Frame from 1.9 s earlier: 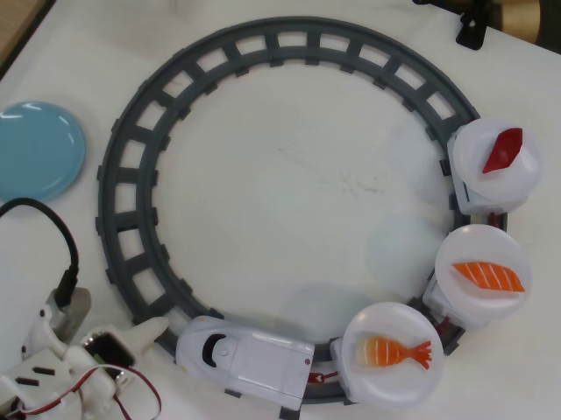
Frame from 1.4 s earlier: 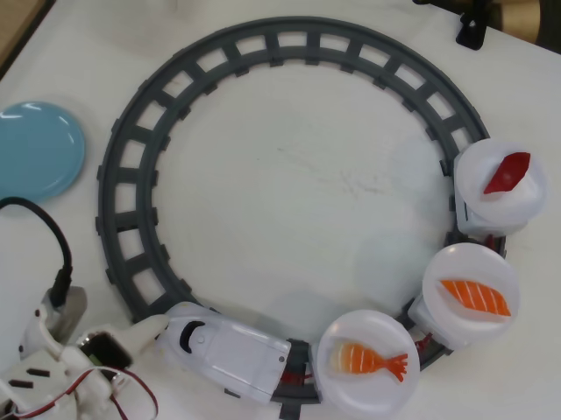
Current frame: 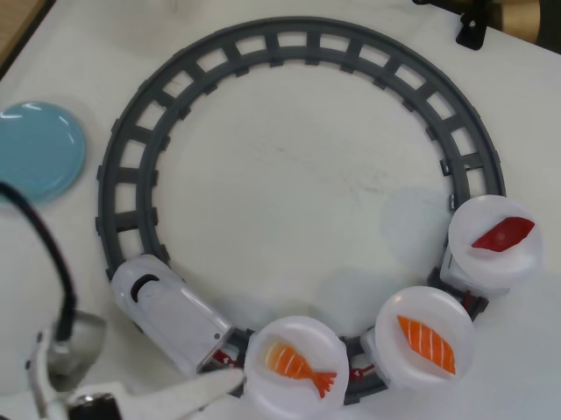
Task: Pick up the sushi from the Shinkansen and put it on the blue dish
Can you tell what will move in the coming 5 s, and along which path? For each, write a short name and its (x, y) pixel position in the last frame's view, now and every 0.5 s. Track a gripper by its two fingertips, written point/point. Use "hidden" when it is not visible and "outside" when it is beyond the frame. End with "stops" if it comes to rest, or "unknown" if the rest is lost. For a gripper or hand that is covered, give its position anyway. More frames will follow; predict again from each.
orange striped salmon sushi: (427, 344) (404, 356) (381, 363) (358, 375) (334, 379) (321, 388) (288, 315) (160, 276) (61, 245) (2, 209) (3, 175)
orange shrimp sushi: (298, 367) (272, 363) (245, 354) (218, 343) (197, 333) (181, 321) (164, 302) (149, 287) (136, 263) (126, 243) (120, 221)
red tuna sushi: (504, 234) (497, 256) (487, 276) (474, 296) (461, 314) (447, 328) (427, 342) (404, 354) (380, 364) (355, 371) (329, 374)
white toy Shinkansen engine: (170, 312) (156, 295) (143, 276) (135, 257) (129, 236) (124, 220) (121, 198) (120, 177) (122, 157) (128, 137) (135, 121)
train car with white plate: (296, 369) (271, 367) (244, 360) (221, 349) (201, 340) (185, 328) (166, 312) (151, 294) (139, 275) (128, 254) (121, 233)
train car with white plate: (422, 339) (402, 350) (380, 358) (357, 365) (334, 368) (312, 370) (287, 368) (260, 365) (236, 356) (214, 346) (193, 333)
train car with white plate: (494, 245) (486, 265) (476, 283) (462, 302) (449, 318) (434, 331) (414, 344) (393, 354) (369, 363) (345, 367) (320, 370)
white robot gripper: (243, 375)/(237, 384) outside (401, 405)/(385, 418) (388, 336)/(353, 410) (355, 349)/(328, 406) (334, 378)/(310, 398) (295, 296)/(274, 329) (166, 235)/(131, 279) (48, 226)/(38, 262) outside outside

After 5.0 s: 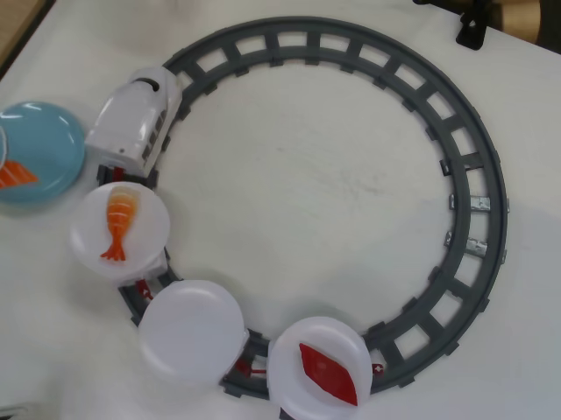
orange striped salmon sushi: (3, 175) hidden (0, 146) (6, 134) (11, 143) (13, 150) stops
orange shrimp sushi: (120, 221) (116, 198) (115, 177) (117, 154) (122, 134) (128, 113) (136, 95) (147, 78) (160, 63) (175, 47) (193, 35)
red tuna sushi: (329, 374) (301, 374) (274, 370) (247, 364) (222, 355) (200, 342) (179, 328) (160, 311) (143, 292) (130, 270) (119, 249)
white toy Shinkansen engine: (135, 121) (146, 105) (157, 90) (172, 75) (187, 63) (205, 52) (223, 44) (242, 36) (260, 31) (281, 27) (302, 25)
train car with white plate: (121, 233) (116, 210) (113, 188) (115, 166) (119, 147) (125, 128) (136, 109) (148, 92) (160, 77) (175, 62) (191, 49)
train car with white plate: (193, 333) (174, 317) (157, 299) (142, 280) (130, 260) (122, 239) (117, 217) (114, 196) (114, 175) (117, 154) (123, 135)
train car with white plate: (320, 370) (293, 369) (268, 366) (244, 358) (220, 348) (200, 337) (179, 322) (162, 305) (147, 287) (135, 268) (125, 247)
white robot gripper: outside outside outside (3, 123)/(0, 152) (6, 131)/(1, 161) (8, 138)/(3, 168) (6, 132)/(7, 174) outside outside outside (188, 274)/(184, 283)

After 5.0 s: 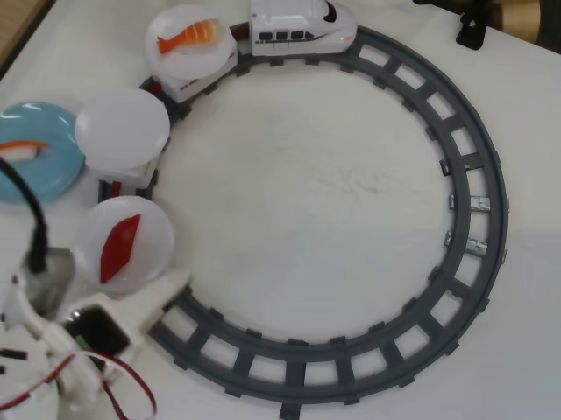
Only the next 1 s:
orange shrimp sushi: (193, 35) (211, 26) (229, 17)
red tuna sushi: (119, 249) (113, 225) (108, 202)
white toy Shinkansen engine: (302, 25) (321, 27) (340, 31)
train car with white plate: (191, 49) (209, 40) (226, 31)
train car with white plate: (123, 135) (133, 115) (143, 98)
train car with white plate: (125, 247) (118, 225) (114, 203)
white robot gripper: (188, 274)/(184, 283) (215, 354)/(211, 361) (222, 388)/(218, 395)

